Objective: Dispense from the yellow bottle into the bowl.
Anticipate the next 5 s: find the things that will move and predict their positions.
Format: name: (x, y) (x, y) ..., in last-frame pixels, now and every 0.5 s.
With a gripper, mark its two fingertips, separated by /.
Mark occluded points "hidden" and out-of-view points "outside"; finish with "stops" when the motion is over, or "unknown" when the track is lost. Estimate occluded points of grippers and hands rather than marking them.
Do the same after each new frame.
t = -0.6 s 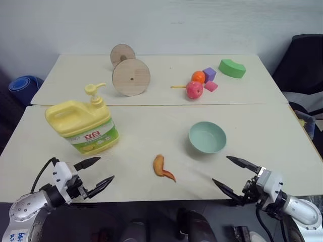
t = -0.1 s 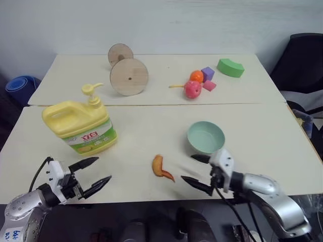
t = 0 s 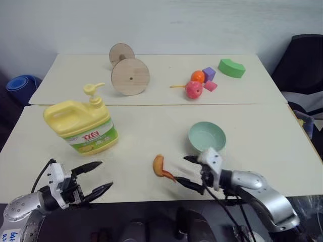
toy chicken wing: (162, 168) (187, 153) (213, 137) (253, 134) (233, 140) (233, 141) (231, 140) (231, 140) hidden hidden hidden
mint green bowl: (207, 138) (206, 137) (205, 137) (204, 137) (204, 137) (203, 136) (191, 126) (147, 101) (119, 89) (107, 88) (99, 87)
left gripper: (102, 162)/(114, 183) (113, 160)/(122, 183) (124, 159)/(131, 183) (137, 152)/(144, 178) (135, 150)/(143, 173) (129, 152)/(138, 175) (104, 129)/(115, 146) (67, 75)/(70, 78) (75, 74)/(78, 76) (79, 75)/(81, 77) (79, 76)/(81, 78)
right gripper: (183, 158)/(173, 177) (195, 147)/(188, 161) (207, 136)/(203, 144) (251, 133)/(244, 139) (243, 131)/(229, 144) (197, 138)/(189, 152) (183, 135)/(178, 139) (145, 112)/(141, 119) (119, 100)/(116, 107) (109, 99)/(106, 107) (102, 98)/(100, 106)

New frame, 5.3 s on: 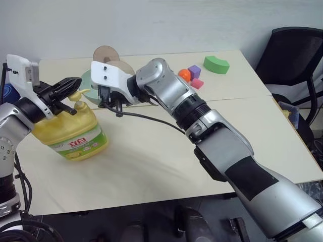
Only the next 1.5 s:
mint green bowl: (98, 87) (100, 90) (113, 83) (167, 123)
left gripper: (80, 78)/(82, 80) (82, 80)/(84, 82) (79, 78)/(81, 80) (105, 136)/(106, 138)
right gripper: (100, 98)/(98, 106) (101, 100)/(99, 108) (114, 93)/(111, 102) (164, 132)/(160, 138)

